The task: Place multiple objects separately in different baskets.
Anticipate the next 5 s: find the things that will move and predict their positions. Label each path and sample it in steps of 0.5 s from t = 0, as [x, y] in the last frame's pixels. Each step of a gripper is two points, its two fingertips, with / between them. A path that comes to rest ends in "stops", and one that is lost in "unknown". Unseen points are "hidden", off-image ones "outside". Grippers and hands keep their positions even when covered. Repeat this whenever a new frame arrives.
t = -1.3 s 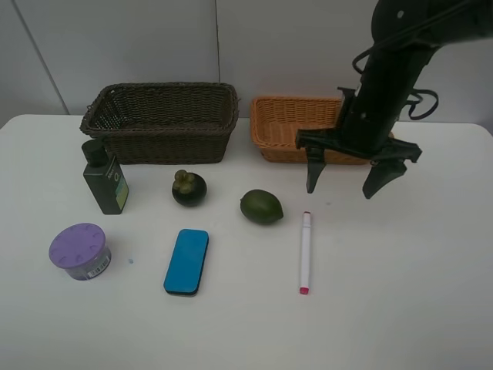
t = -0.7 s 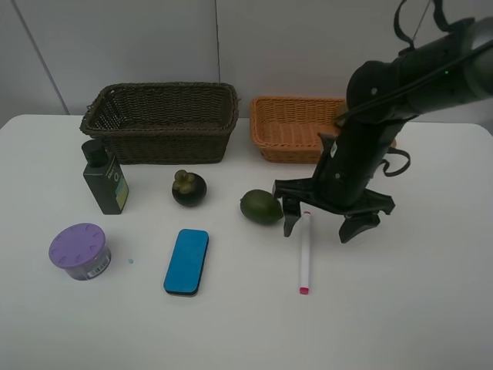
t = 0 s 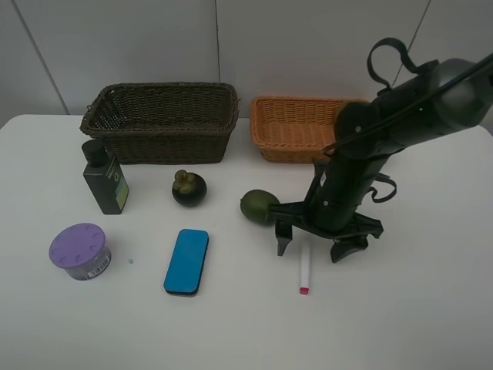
white marker with pink ends: [306, 253] [306, 253] [306, 253] [306, 253] [306, 253] [304, 254] [305, 255] [300, 197] [279, 113] [240, 86] [198, 90]
right gripper: [280, 255]/[334, 262] [280, 255]/[332, 261] [280, 255]/[331, 260] [280, 254]/[330, 258] [279, 253]/[326, 258] [296, 258]/[311, 260] [298, 259]/[313, 261] [294, 201]/[307, 203] [272, 116]/[286, 115] [234, 91]/[248, 87] [194, 100]/[206, 94]

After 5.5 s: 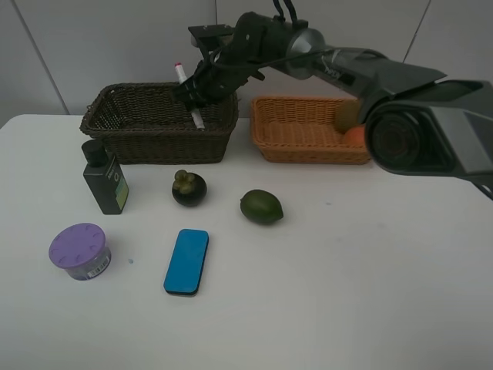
right gripper: [189, 109]/[200, 103] [175, 112]/[211, 100] [177, 116]/[213, 100] [191, 96]/[227, 74] [217, 128]/[251, 101] [251, 212]/[275, 184] [248, 223]/[273, 196] [243, 231]/[271, 203] [244, 238]/[270, 210] [249, 234]/[268, 213] [253, 234]/[271, 213]

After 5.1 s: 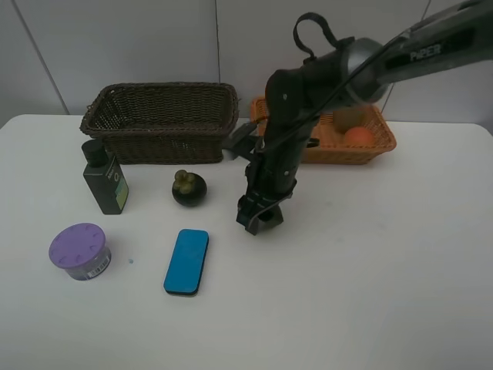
green lime: [263, 208] [275, 175] [287, 141] [299, 108] [297, 114] [295, 121] [295, 126] [293, 127] [292, 129] [286, 128] [283, 127]
right gripper: [253, 234]/[272, 214] [264, 195]/[286, 179] [274, 156]/[300, 145] [284, 117]/[314, 110] [280, 122]/[313, 116] [276, 128]/[312, 123] [276, 132]/[314, 127] [285, 124]/[324, 120] [306, 93]/[356, 87] [377, 88]/[445, 78] outside

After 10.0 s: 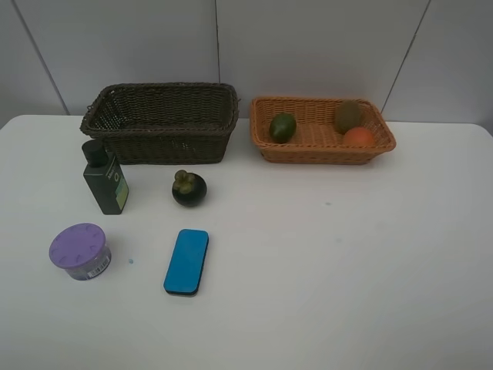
left gripper: outside outside outside outside outside outside outside [72, 176]/[75, 164] [86, 209]/[89, 198] [92, 236]/[96, 226] [79, 253]/[86, 242]

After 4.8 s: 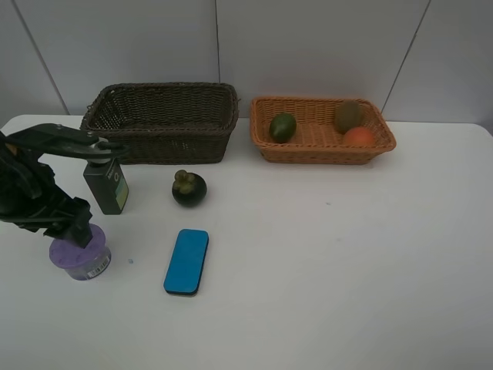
round container with purple lid: [80, 251] [80, 251] [80, 251] [81, 251] [84, 248] [87, 245] [87, 246] [83, 231] [77, 201] [77, 139] [103, 86]
left gripper: [85, 246]/[91, 235] [67, 267]/[75, 253] [69, 279]/[75, 245] [79, 283]/[84, 245] [97, 273]/[101, 238] [103, 268]/[107, 234] [103, 267]/[106, 233] [99, 253]/[100, 220] [95, 222]/[88, 189] [95, 160]/[84, 122] [123, 101]/[119, 68]

